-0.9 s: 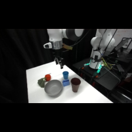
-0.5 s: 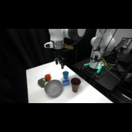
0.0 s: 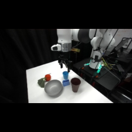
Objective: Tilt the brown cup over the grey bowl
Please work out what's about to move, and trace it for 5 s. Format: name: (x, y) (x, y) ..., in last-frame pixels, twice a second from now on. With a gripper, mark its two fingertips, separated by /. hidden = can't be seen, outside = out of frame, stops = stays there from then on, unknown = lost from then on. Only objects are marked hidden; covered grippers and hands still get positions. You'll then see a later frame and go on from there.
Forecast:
brown cup: (76, 85) (76, 85) (76, 85) (75, 85) (73, 83) (69, 79) (65, 75) (61, 72) (61, 75) (61, 76) (59, 75)
blue block: (66, 83) (66, 83) (66, 83) (66, 83) (66, 83) (65, 82) (64, 81) stops
gripper: (62, 68)/(68, 72) (72, 75)/(81, 78) (80, 81)/(91, 85) (74, 82)/(82, 86) (75, 84)/(76, 85) (72, 82)/(72, 82) (68, 73)/(68, 73) (64, 71)/(65, 71) (59, 73)/(60, 72) (63, 71)/(63, 71) (62, 69)/(62, 69)

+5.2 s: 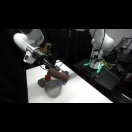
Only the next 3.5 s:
brown cup: (59, 75) (57, 77) (58, 79) (63, 80) (69, 82) (71, 81) stops
gripper: (60, 71)/(60, 70) (60, 72)/(60, 72) (61, 78)/(61, 78) (71, 83)/(71, 83) (74, 83)/(74, 83) (72, 82)/(74, 83) (70, 79)/(77, 83) (69, 76)/(77, 80)

